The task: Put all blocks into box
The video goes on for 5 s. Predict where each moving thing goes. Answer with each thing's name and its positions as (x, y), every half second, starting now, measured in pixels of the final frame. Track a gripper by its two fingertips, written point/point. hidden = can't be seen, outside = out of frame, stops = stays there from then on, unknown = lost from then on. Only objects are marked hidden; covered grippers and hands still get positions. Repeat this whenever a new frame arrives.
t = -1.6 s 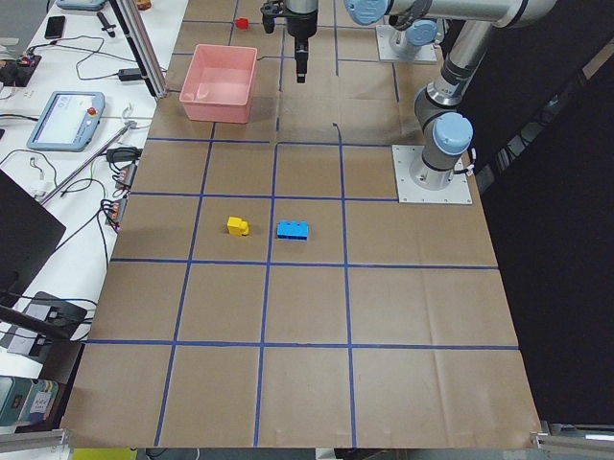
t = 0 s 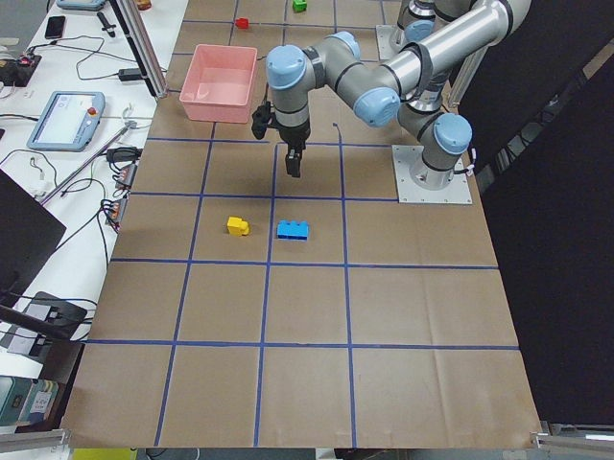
long blue block: (293, 230) (293, 230) (293, 230) (292, 230) (292, 230) (280, 202) (265, 168) (251, 133) (243, 114) (236, 108) (229, 101)
right gripper: (295, 177)/(293, 170) (290, 205)/(289, 195) (285, 232)/(286, 220) (282, 243)/(284, 231) (280, 240)/(281, 231) (266, 210)/(269, 202) (251, 175)/(254, 168) (237, 139)/(240, 132) (230, 114)/(232, 107) (222, 99)/(223, 91) (214, 84)/(214, 76)

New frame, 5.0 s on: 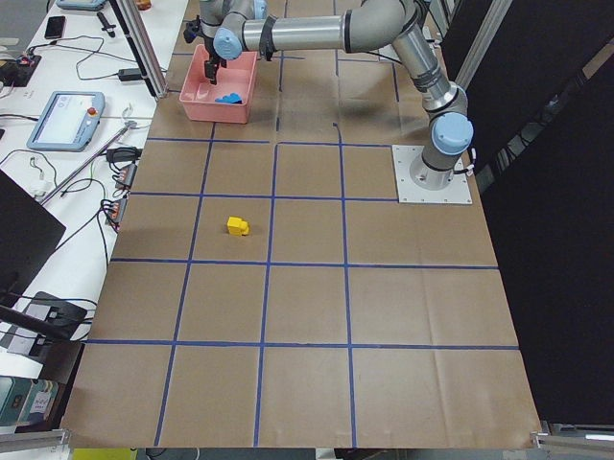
yellow block: (238, 226) (238, 226) (238, 226) (238, 226) (236, 221) (233, 211) (226, 182) (223, 142) (221, 103) hidden hidden
green block: hidden hidden hidden (231, 46) (232, 61) (237, 68) stops
right gripper: (213, 83)/(213, 75) (217, 132)/(218, 122) (221, 180)/(223, 169) (224, 223)/(227, 212) (223, 228)/(226, 218) (221, 216)/(225, 207) (215, 185)/(219, 177) (213, 145)/(217, 138) (212, 106)/(215, 99) (224, 88)/(226, 81) (244, 80)/(244, 74)

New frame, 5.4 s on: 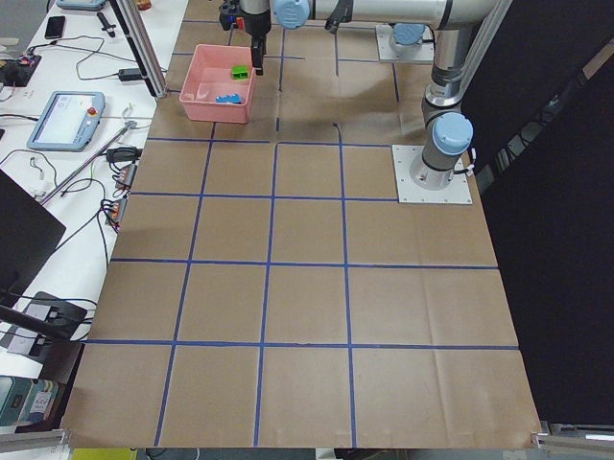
small red block: (242, 23) (242, 23) (241, 20) (234, 3) (231, 25) (229, 52) (230, 60) (231, 63) (219, 68) (207, 74) (206, 74)
right gripper: (259, 75)/(258, 68) (274, 71)/(274, 64) (285, 71)/(285, 64) (287, 70)/(287, 63) (288, 70)/(288, 63) stops
left gripper: (237, 22)/(237, 13) (238, 27)/(238, 19) (236, 24)/(236, 17) (229, 5)/(229, 2) (226, 28)/(226, 23) (224, 56)/(224, 48) (222, 58)/(222, 50) (221, 52)/(220, 44) (228, 31)/(228, 23) (236, 10)/(236, 2) outside

